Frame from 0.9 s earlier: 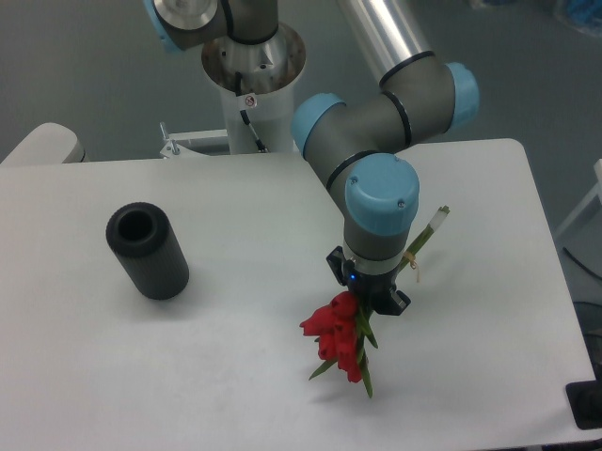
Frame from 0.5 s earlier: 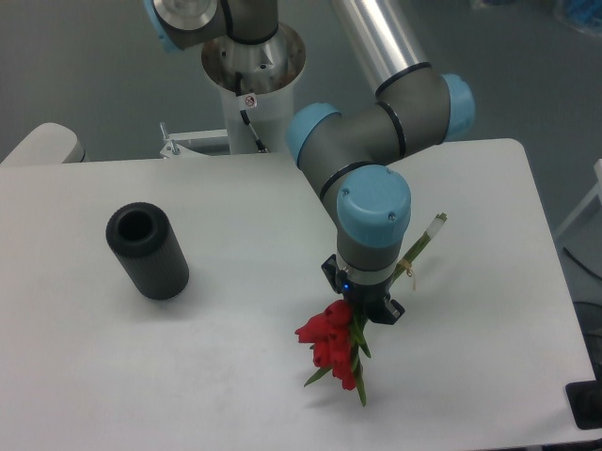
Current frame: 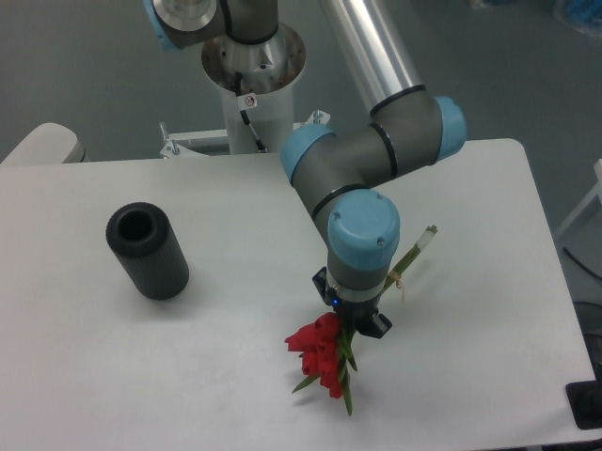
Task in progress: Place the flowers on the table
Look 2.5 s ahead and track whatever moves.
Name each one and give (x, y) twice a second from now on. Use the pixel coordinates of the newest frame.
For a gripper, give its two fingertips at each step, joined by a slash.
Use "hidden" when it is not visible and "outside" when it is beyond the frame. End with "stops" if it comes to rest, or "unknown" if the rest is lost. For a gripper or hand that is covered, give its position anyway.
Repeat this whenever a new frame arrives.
red tulip bouquet: (349, 329) (327, 353) (319, 346) (315, 343) stops
gripper: (346, 323)/(346, 323) (326, 349)/(325, 349) (331, 357)/(299, 324) (341, 350)/(304, 313) (378, 347)/(338, 309) (435, 299)/(398, 258)

